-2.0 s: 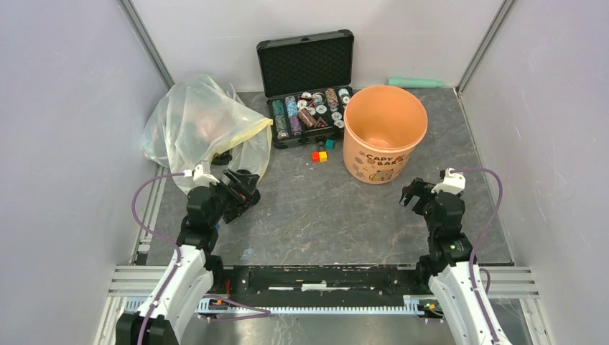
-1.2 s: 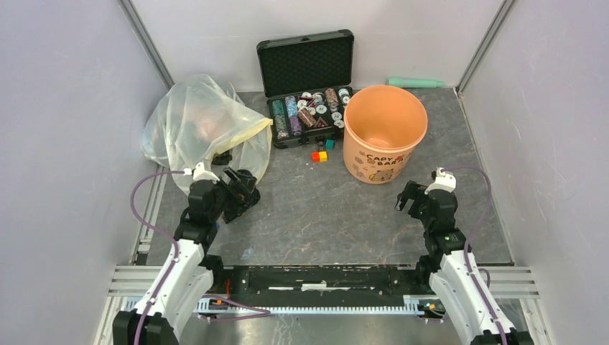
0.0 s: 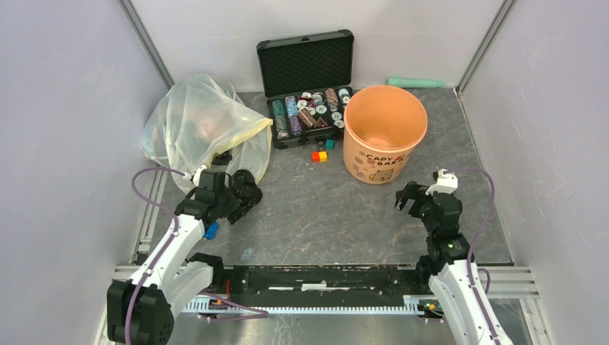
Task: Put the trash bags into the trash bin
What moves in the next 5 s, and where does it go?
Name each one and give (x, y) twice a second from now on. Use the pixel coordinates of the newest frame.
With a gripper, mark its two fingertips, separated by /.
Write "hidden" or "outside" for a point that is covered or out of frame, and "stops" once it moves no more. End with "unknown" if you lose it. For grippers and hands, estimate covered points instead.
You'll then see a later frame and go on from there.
black trash bag: (243, 194) (280, 209) (304, 216) (309, 215) (305, 213) (307, 213) (313, 214) (311, 223) (307, 225) (307, 225) (322, 214)
robot's left gripper: (236, 203)/(236, 203) (288, 206)/(288, 206) (309, 208)/(309, 208) (307, 197)/(307, 197) (305, 196)/(305, 196) (305, 197)/(305, 197) (303, 205)/(303, 205) (295, 231)/(295, 231) (295, 233)/(295, 233) (288, 232)/(288, 232) (264, 222)/(264, 222)
robot's right gripper: (396, 192)/(422, 197) (366, 199)/(383, 192) (341, 228)/(352, 213) (319, 241)/(334, 217) (301, 225)/(323, 204) (295, 222)/(317, 201) (314, 227)/(333, 208) (319, 233)/(335, 213) (308, 223)/(320, 208) (327, 208)/(327, 208) (377, 199)/(377, 199)

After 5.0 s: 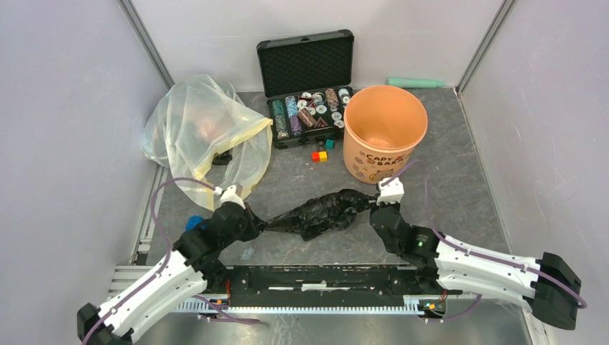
black trash bag: (322, 213) (320, 218) (312, 216) (314, 209) (316, 205) (319, 203) (321, 201) (319, 201) (317, 200) (322, 194) (319, 196)
robot's left gripper: (266, 223)/(266, 223) (250, 218)/(250, 218) (253, 204)/(253, 204) (254, 184)/(254, 184) (252, 171)/(252, 171) (257, 182)/(272, 175) (270, 215)/(287, 211) (279, 225)/(296, 219) (291, 216)/(292, 216) (266, 198)/(266, 198) (265, 193)/(265, 193)
robot's right gripper: (374, 199)/(374, 199) (395, 203)/(395, 203) (382, 201)/(382, 201) (384, 206)/(384, 206) (385, 206)/(385, 206) (387, 210)/(387, 210) (379, 210)/(379, 210) (378, 209)/(378, 209) (378, 209)/(378, 209) (397, 204)/(397, 204) (390, 200)/(393, 200)

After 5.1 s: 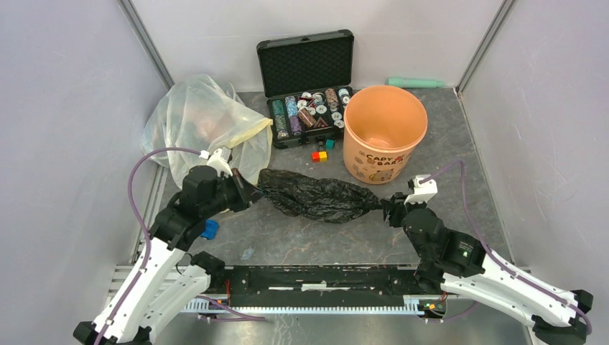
black trash bag: (318, 196) (303, 200) (292, 198) (287, 195) (284, 193) (282, 193) (285, 192) (304, 191) (315, 190) (322, 195) (322, 196)
robot's left gripper: (265, 192)/(265, 192) (274, 187)/(274, 187) (273, 177)/(273, 177) (268, 176)/(268, 176) (269, 176)/(269, 176) (264, 172)/(264, 172) (271, 160)/(281, 152) (255, 178)/(273, 172) (263, 210)/(280, 205) (276, 210)/(291, 205) (302, 206)/(310, 210)
robot's right gripper: (381, 199)/(392, 198) (336, 225)/(352, 205) (311, 236)/(322, 214) (299, 230)/(307, 217) (294, 208)/(309, 193) (299, 199)/(299, 199) (314, 195)/(314, 195) (323, 180)/(323, 180) stops

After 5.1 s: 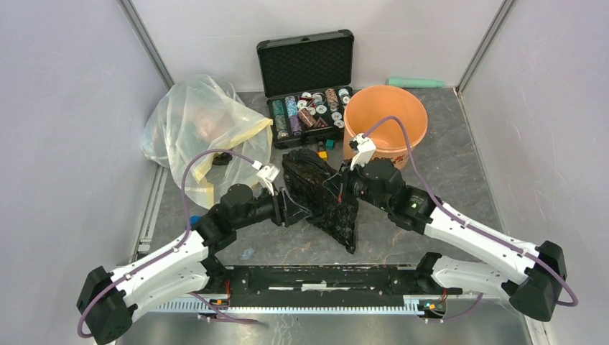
black trash bag: (322, 196) (321, 197) (320, 196) (314, 198) (310, 200) (306, 201) (304, 199) (316, 193) (324, 189) stops
robot's left gripper: (303, 207)/(311, 211) (311, 203)/(326, 211) (313, 197)/(315, 198) (306, 198)/(308, 199) (303, 206)/(305, 206) (299, 210)/(301, 210) (291, 210)/(293, 211) (264, 217)/(268, 217) (285, 219)/(305, 222) (298, 205)/(319, 207) (290, 204)/(291, 204)
robot's right gripper: (325, 182)/(325, 182) (321, 181)/(321, 181) (325, 189)/(343, 184) (341, 231)/(356, 221) (334, 242)/(343, 236) (330, 243)/(334, 240) (337, 230)/(337, 230) (372, 213)/(372, 213) (364, 216)/(364, 216) (352, 220)/(352, 220) (358, 218)/(358, 218)

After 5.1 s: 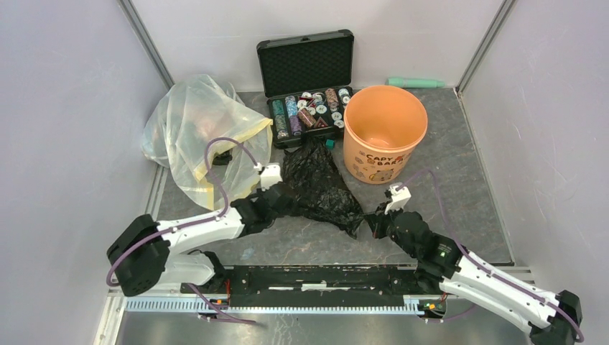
black trash bag: (320, 188) (310, 192) (305, 193) (307, 193) (309, 192) (312, 191) (311, 191) (304, 192) (296, 200) (293, 209) (294, 209)
robot's left gripper: (282, 202)/(282, 202) (250, 202)/(250, 202) (258, 204)/(258, 204) (257, 209)/(257, 209) (254, 210)/(254, 210) (246, 204)/(246, 204) (240, 203)/(240, 203) (247, 195)/(247, 195) (250, 172)/(250, 172) (250, 164)/(250, 164) (251, 165)/(251, 165)
robot's right gripper: (365, 215)/(365, 215) (396, 209)/(396, 209) (358, 217)/(370, 212) (352, 227)/(366, 222) (351, 226)/(351, 226) (376, 213)/(376, 213) (384, 212)/(384, 212) (355, 219)/(355, 219) (313, 270)/(313, 270) (322, 245)/(333, 232) (325, 228)/(338, 221)

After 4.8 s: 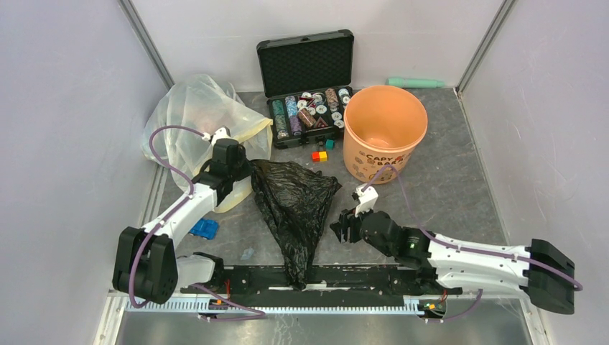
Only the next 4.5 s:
black trash bag: (294, 209) (294, 209) (294, 209) (295, 208) (301, 205) (315, 192) (307, 169) (305, 164) (307, 167) (299, 172)
robot's left gripper: (251, 164)/(251, 164) (251, 165)/(251, 165) (250, 165)/(250, 165) (251, 165)/(251, 165) (251, 166)/(251, 166) (248, 164)/(248, 164) (251, 135)/(251, 135) (250, 154)/(250, 154) (262, 191)/(262, 191) (268, 204)/(268, 204)
robot's right gripper: (330, 225)/(344, 218) (323, 228)/(333, 223) (334, 218)/(343, 214) (318, 230)/(331, 222) (337, 214)/(337, 214) (369, 197)/(369, 197) (352, 176)/(352, 176) (334, 175)/(358, 163) (329, 187)/(352, 176) (344, 188)/(367, 187)

